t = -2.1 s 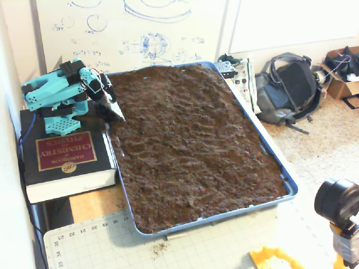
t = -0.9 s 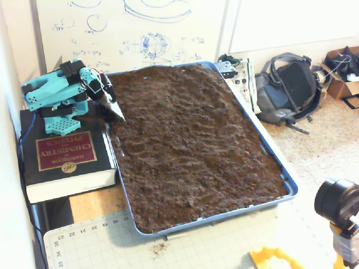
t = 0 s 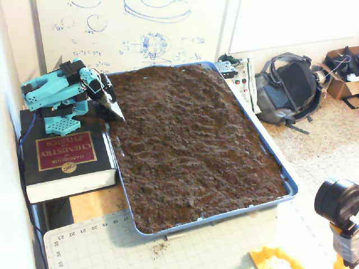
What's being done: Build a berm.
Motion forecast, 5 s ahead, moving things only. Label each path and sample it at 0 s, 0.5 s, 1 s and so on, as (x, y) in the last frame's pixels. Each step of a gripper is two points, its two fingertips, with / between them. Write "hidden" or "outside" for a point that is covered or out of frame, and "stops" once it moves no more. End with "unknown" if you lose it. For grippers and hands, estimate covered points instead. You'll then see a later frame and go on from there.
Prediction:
gripper with scoop blade: (122, 119)/(125, 119) (122, 119)/(125, 119) (122, 119)/(125, 119) (122, 118)/(124, 118) (121, 112)/(124, 112) (125, 113)/(127, 113) (129, 116)/(131, 116) (135, 118)/(137, 117) (150, 113)/(153, 112) (165, 100)/(168, 99) (155, 110)/(158, 109)

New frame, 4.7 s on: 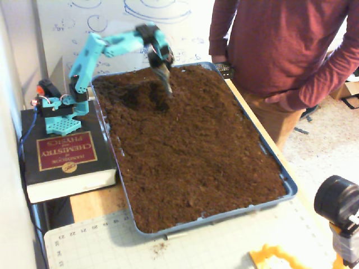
gripper with scoop blade: (169, 95)/(171, 95) (146, 119)/(149, 119) (136, 135)/(138, 134) (147, 136)/(150, 135) (165, 124)/(168, 123) (158, 109)/(161, 108) (139, 125)/(141, 125) (135, 148)/(137, 147) (146, 150)/(149, 149) (156, 134)/(160, 133) (160, 119)/(163, 118)

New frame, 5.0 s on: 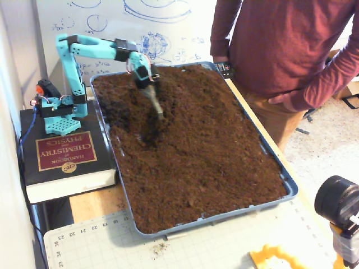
gripper with scoop blade: (160, 119)/(163, 118) (127, 127)/(130, 126) (148, 120)/(150, 119) (152, 112)/(155, 111) (136, 109)/(139, 108) (132, 116)/(134, 115) (145, 111)/(147, 110) (152, 109)/(154, 109) (149, 121)/(152, 120) (145, 138)/(148, 137) (142, 154)/(144, 153)

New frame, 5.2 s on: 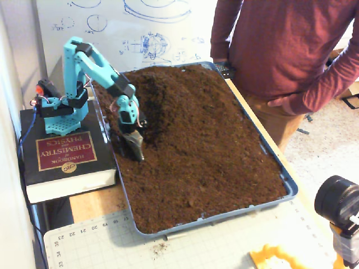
gripper with scoop blade: (140, 161)/(143, 160) (159, 153)/(162, 152) (164, 142)/(167, 141) (156, 140)/(159, 139) (146, 141)/(149, 140) (143, 141)/(146, 140) (164, 132)/(167, 131) (171, 121)/(174, 120) (180, 105)/(182, 104) (208, 79)/(210, 78) (216, 107)/(218, 106)

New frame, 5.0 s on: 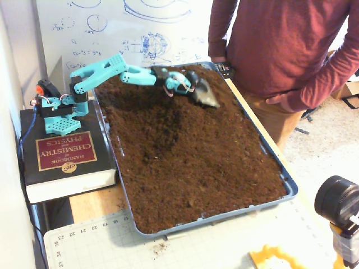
gripper with scoop blade: (216, 107)/(218, 106) (206, 110)/(209, 109) (195, 112)/(197, 112) (190, 112)/(192, 112) (191, 108)/(194, 107) (196, 99)/(198, 99) (198, 93)/(201, 92) (191, 95)/(194, 94) (184, 96)/(187, 96) (196, 102)/(199, 100) (227, 113)/(230, 112)

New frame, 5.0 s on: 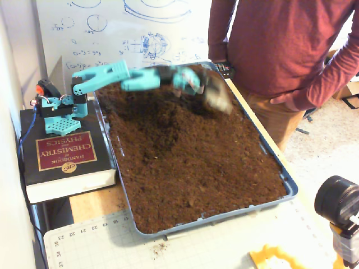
gripper with scoop blade: (227, 113)/(230, 112) (210, 127)/(213, 126) (193, 124)/(195, 123) (191, 108)/(193, 108) (187, 109)/(190, 108) (218, 131)/(220, 129) (217, 140)/(219, 139) (217, 143)/(220, 142) (218, 145)/(220, 145) (218, 147)/(220, 147) (200, 144)/(203, 144)

